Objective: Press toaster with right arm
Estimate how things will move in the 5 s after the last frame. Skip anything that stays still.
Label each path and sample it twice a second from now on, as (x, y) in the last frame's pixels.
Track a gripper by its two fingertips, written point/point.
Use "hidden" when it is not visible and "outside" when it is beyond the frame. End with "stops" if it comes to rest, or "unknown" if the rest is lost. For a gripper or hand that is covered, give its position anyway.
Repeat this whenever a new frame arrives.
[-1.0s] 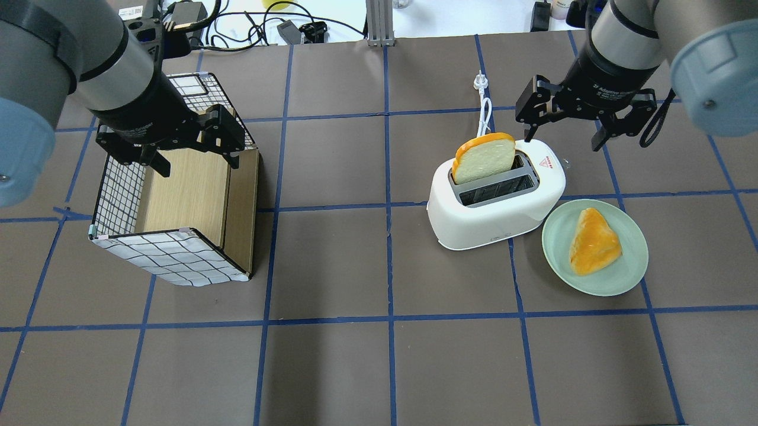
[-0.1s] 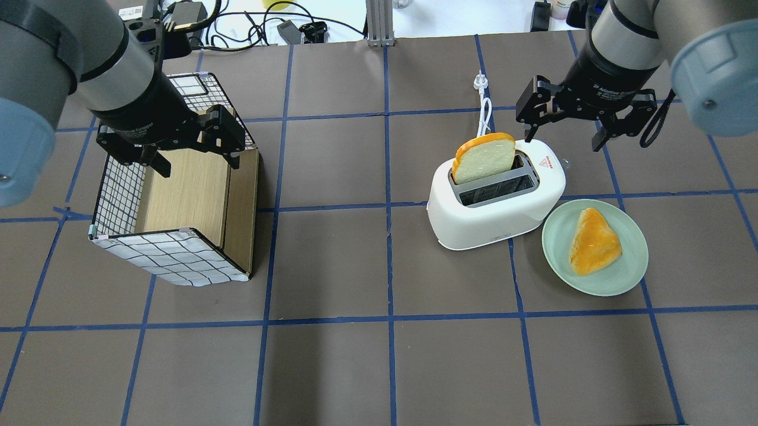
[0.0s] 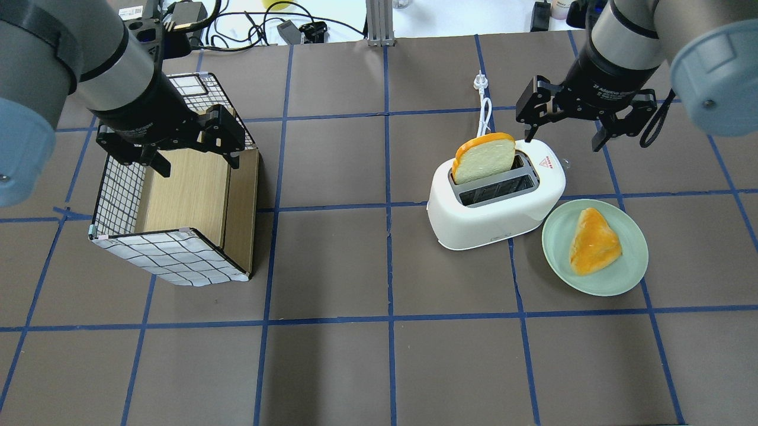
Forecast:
bread slice with orange crust: (484, 160) (484, 160) (484, 160) (484, 160) (484, 160) (484, 160) (484, 160) (484, 160) (484, 164) (484, 170) (484, 176)
robot's right gripper: (530, 138)/(591, 147) (532, 136)/(593, 144) (550, 130)/(578, 133) (596, 126)/(596, 126) (595, 135)/(596, 135) (581, 154)/(581, 155) (573, 159)/(573, 159) (566, 161)/(567, 161) (564, 167)/(564, 167) (560, 171)/(560, 171) (558, 173)/(558, 173)

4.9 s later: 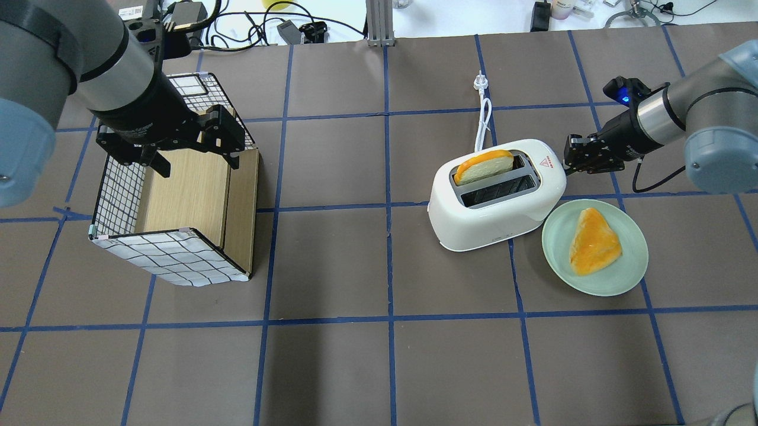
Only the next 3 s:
robot's right gripper: (559, 173)/(559, 173) (560, 173)/(560, 173) (571, 164)/(573, 165) (582, 156)/(610, 167) (616, 137)/(671, 150) (573, 138)/(634, 146) (539, 152)/(602, 158)

